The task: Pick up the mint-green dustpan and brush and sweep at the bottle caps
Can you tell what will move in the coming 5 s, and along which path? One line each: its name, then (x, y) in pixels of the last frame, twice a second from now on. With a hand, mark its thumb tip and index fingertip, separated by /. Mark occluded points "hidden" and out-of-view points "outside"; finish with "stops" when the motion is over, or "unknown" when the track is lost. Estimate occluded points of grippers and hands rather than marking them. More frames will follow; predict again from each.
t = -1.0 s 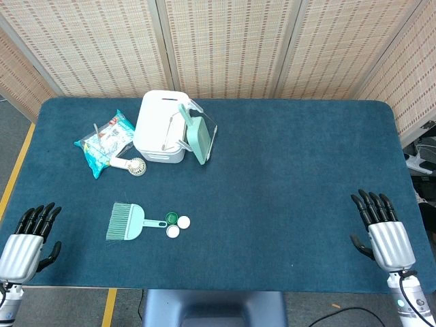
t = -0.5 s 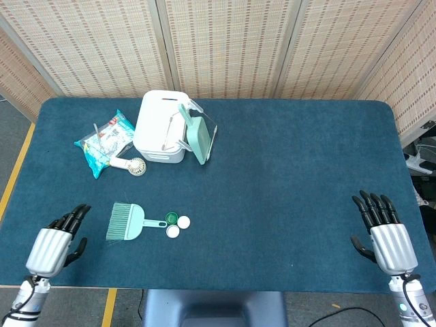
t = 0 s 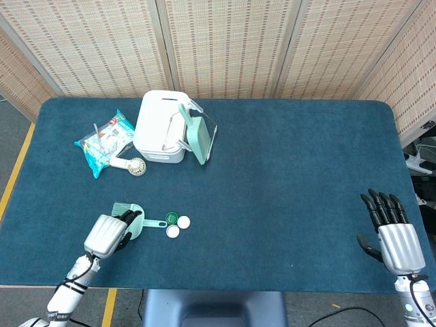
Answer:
mint-green hand brush: (131, 221) (131, 221) (131, 221) (131, 221) (127, 223) (127, 227) (140, 222) (149, 215) (159, 220) (174, 226) (188, 228)
green bottle cap: (172, 218) (172, 218) (172, 218) (172, 218) (172, 218) (172, 218) (172, 218) (172, 218) (172, 218) (180, 217) (196, 216)
white bottle cap: (183, 222) (183, 222) (183, 222) (183, 222) (183, 222) (183, 222) (183, 222) (183, 222) (183, 222) (190, 223) (204, 225)
white bottle cap: (173, 232) (173, 232) (173, 232) (173, 232) (173, 232) (173, 232) (173, 232) (173, 232) (173, 232) (180, 232) (195, 233)
left robot hand: (130, 234)/(140, 213) (144, 236)/(155, 215) (147, 236)/(159, 216) (145, 233)/(157, 217) (144, 232)/(155, 217) (144, 232)/(155, 217) (152, 228)/(157, 211) (151, 212)/(147, 196) (161, 218)/(159, 202) (177, 223)/(175, 207) (192, 228)/(192, 213)
right robot hand: (359, 236)/(362, 195) (360, 235)/(362, 194) (357, 237)/(358, 196) (358, 238)/(359, 196) (356, 238)/(358, 198) (356, 240)/(356, 198) (354, 240)/(354, 199) (354, 241)/(353, 200) (355, 240)/(355, 200) (356, 240)/(357, 199) (357, 240)/(359, 198)

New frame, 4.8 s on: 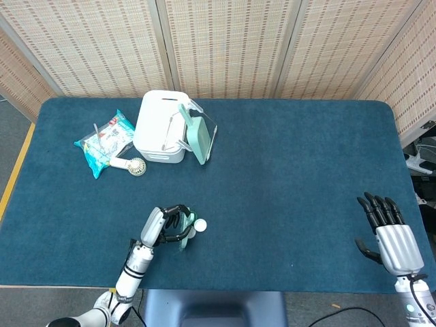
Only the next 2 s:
mint-green hand brush: (187, 229) (191, 225) (156, 217) (131, 218) (126, 222)
green bottle cap: (191, 217) (204, 215) stops
white bottle cap: (200, 225) (209, 227) stops
white bottle cap: (190, 232) (202, 236) stops
left robot hand: (190, 227)/(189, 212) (196, 230)/(197, 215) (166, 225)/(170, 211) (144, 225)/(152, 208) (138, 228)/(147, 200)

